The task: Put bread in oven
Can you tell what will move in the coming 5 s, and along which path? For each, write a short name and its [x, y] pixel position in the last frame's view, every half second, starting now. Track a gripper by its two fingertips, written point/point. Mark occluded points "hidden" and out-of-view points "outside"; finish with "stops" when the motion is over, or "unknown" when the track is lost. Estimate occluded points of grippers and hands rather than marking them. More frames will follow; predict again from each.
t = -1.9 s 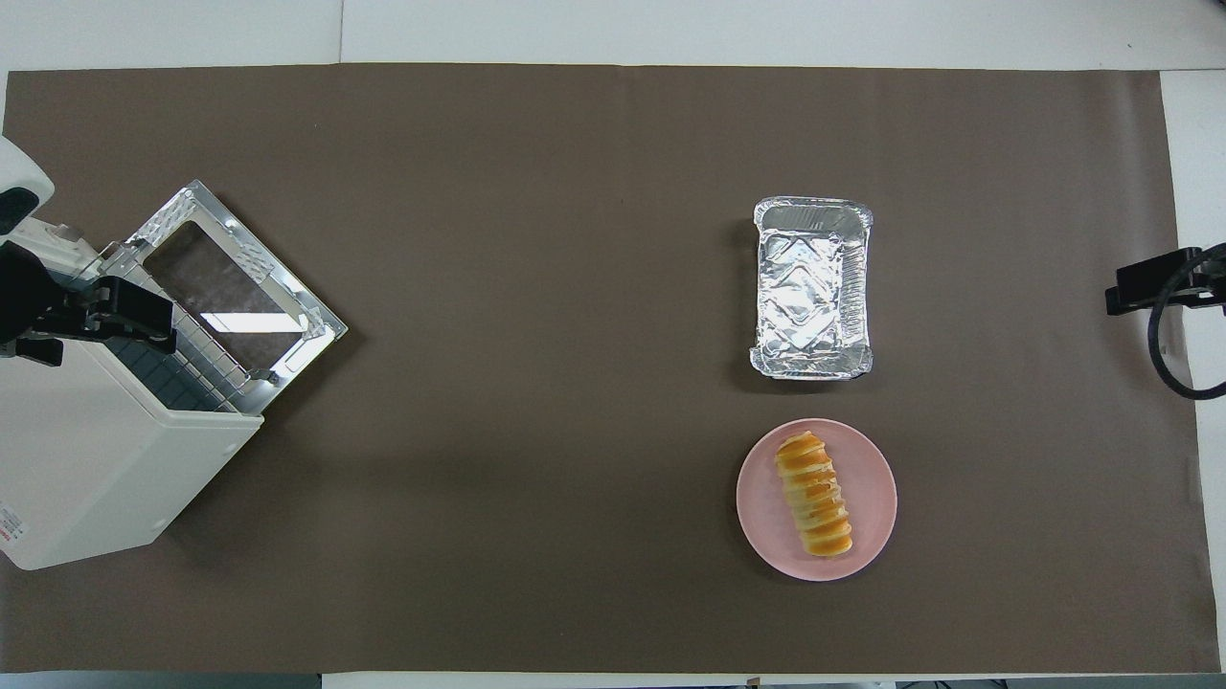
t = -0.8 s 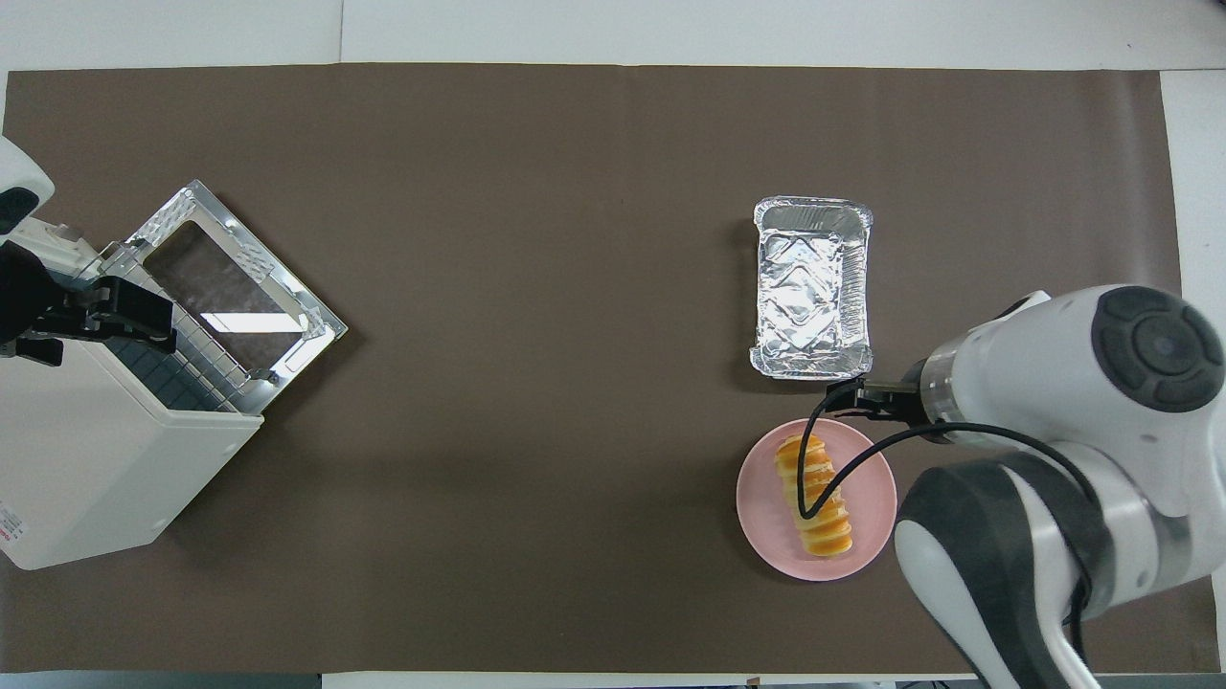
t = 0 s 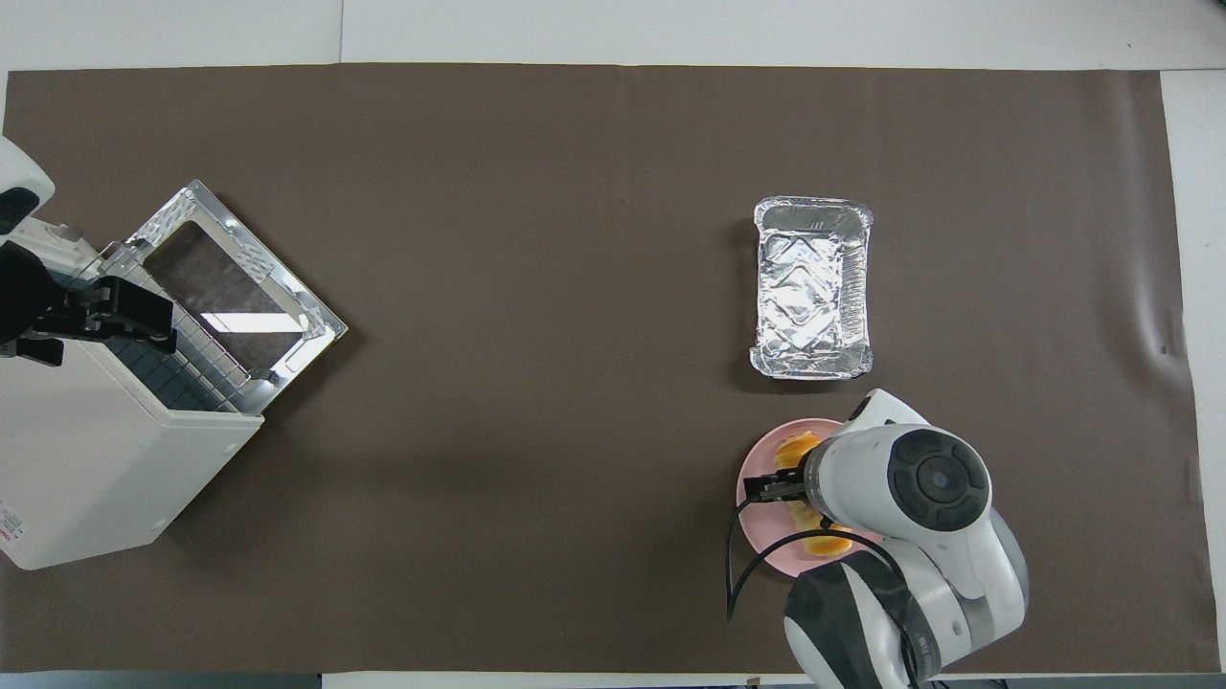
golden ridged bread roll: [814, 494] [814, 494] [822, 502] [832, 420] [842, 313] [811, 291] [787, 299] stops
robot's left gripper: [162, 339]/[54, 352] [162, 339]/[54, 352] [162, 339]/[54, 352] [162, 339]/[54, 352] [162, 339]/[54, 352] [162, 339]/[54, 352] [162, 339]/[54, 352] [174, 339]/[64, 350] [230, 338]/[122, 345] [325, 319]/[222, 329] [312, 314]/[208, 326]
robot's right gripper: [836, 473]/[767, 484] [829, 480]/[776, 491] [817, 491]/[802, 494] [897, 411]/[887, 411] [871, 286]/[861, 286] [818, 268]/[809, 268] [794, 285]/[782, 285] [852, 279]/[788, 279] [904, 283]/[838, 283] [886, 304]/[849, 303] [862, 301]/[861, 301]

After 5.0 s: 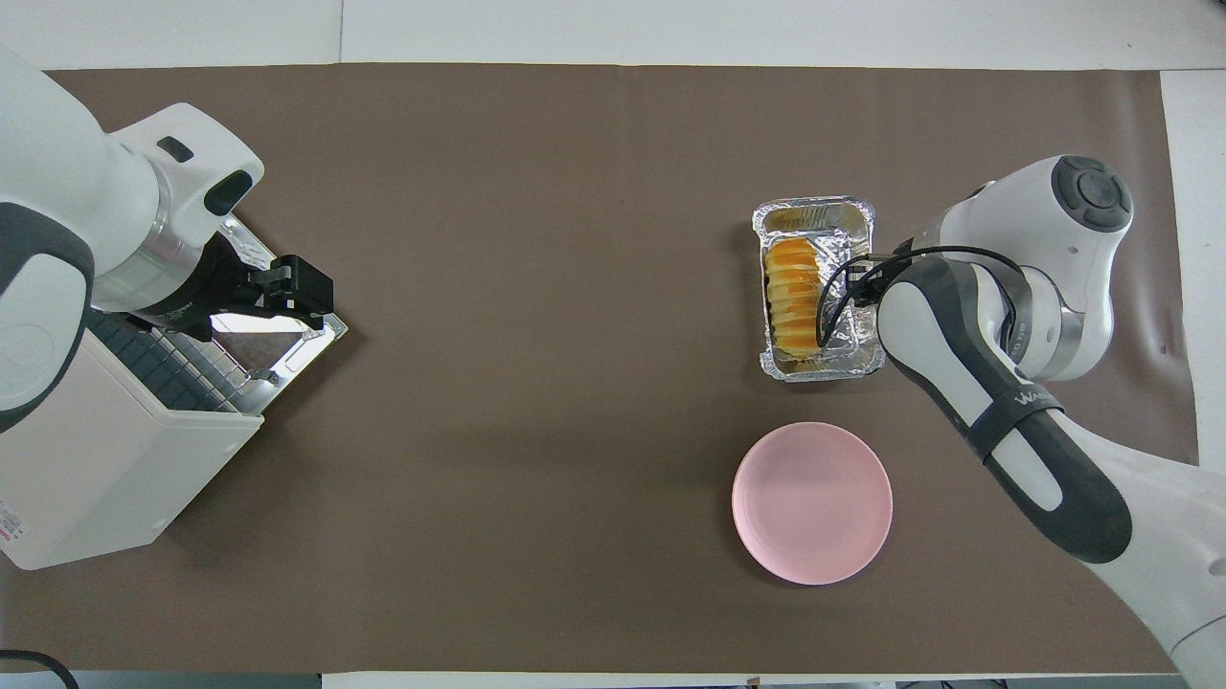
golden ridged bread roll: [793, 297] [730, 280] [620, 304] [549, 304] [527, 300] [527, 300] [527, 300] [527, 300] [508, 300] [422, 290] [247, 291]
aluminium foil tray: [818, 289] [749, 269] [636, 295] [560, 296] [540, 293] [540, 293] [540, 293] [540, 293] [518, 294] [430, 285] [249, 293]
robot's left gripper: [311, 314]/[208, 326] [302, 315]/[200, 329] [293, 313]/[190, 328] [302, 310]/[201, 326] [329, 284]/[233, 302] [501, 268]/[417, 281] [612, 283]/[541, 286] [631, 293]/[568, 297] [587, 303]/[577, 304] [455, 260]/[454, 260] [285, 245]/[283, 245]
robot's right gripper: [862, 300]/[861, 300] [794, 279]/[793, 279] [648, 311]/[647, 311] [589, 306]/[587, 305] [656, 298]/[608, 294] [880, 248]/[798, 247] [1088, 258]/[993, 256] [1160, 284]/[1059, 281] [1173, 287]/[1069, 285] [1183, 287]/[1077, 285] [1186, 289]/[1080, 286]

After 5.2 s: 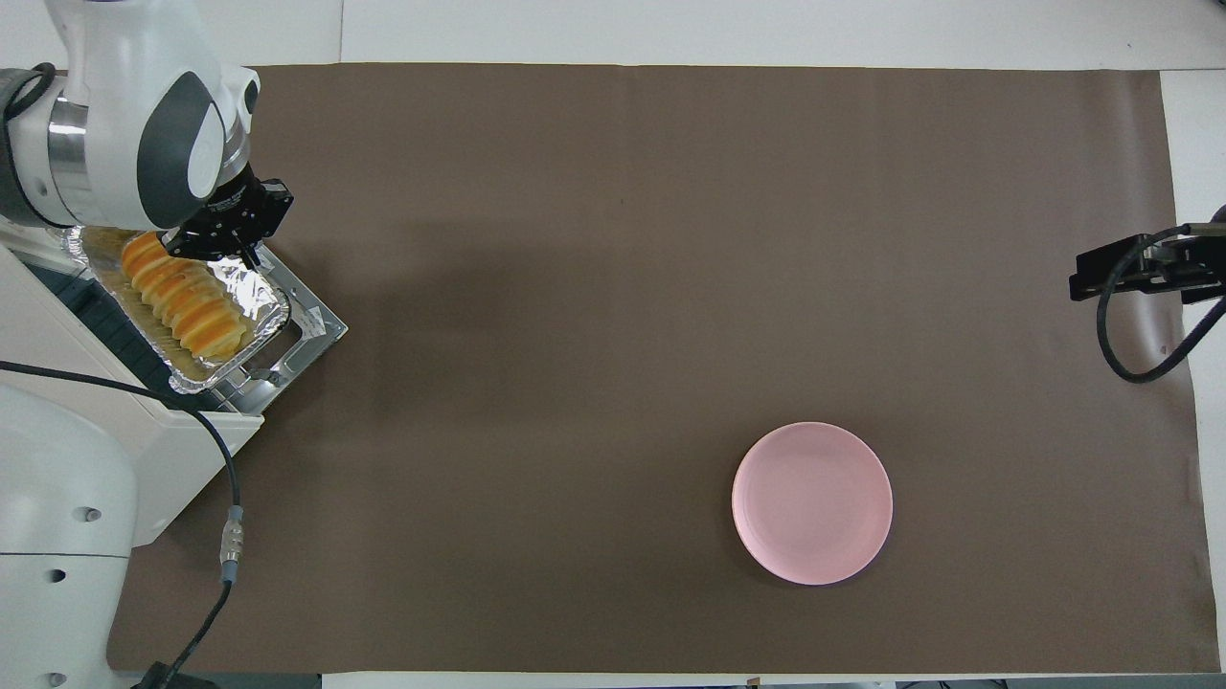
golden ridged bread roll: [184, 295] [160, 313] [152, 327] [143, 346] [133, 353] stops
aluminium foil tray: [184, 300] [154, 312] [150, 318] [144, 326] [134, 331] [127, 331] stops
robot's left gripper: [249, 257]/[247, 258] [214, 278]/[213, 279] [206, 308]/[205, 309] [204, 319]/[202, 320] [191, 325]/[189, 326] [179, 326]/[177, 327] [176, 326]/[175, 326] [190, 309]/[155, 330] [199, 273]/[126, 314] [191, 258]/[103, 287] [112, 325]/outside

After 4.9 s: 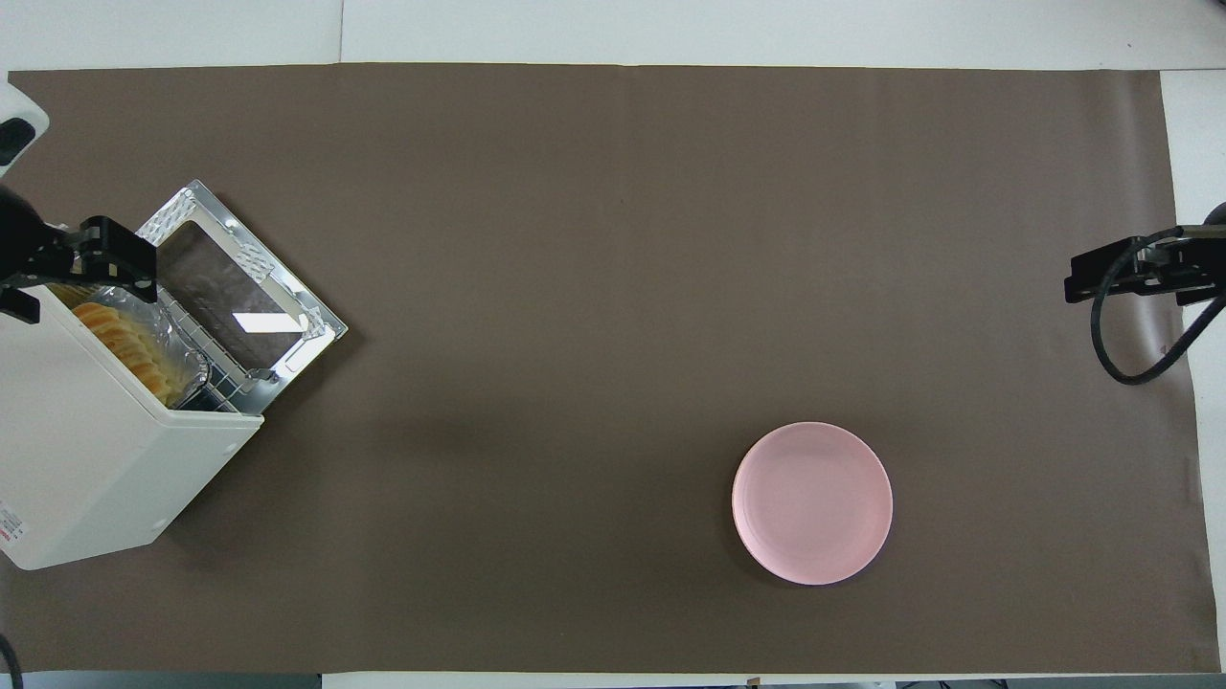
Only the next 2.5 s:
robot's left gripper: [140, 292]/[29, 312] [96, 343]/outside [128, 329]/[18, 330] [156, 336]/[46, 331] [142, 339]/[31, 336] [160, 356]/[54, 351]

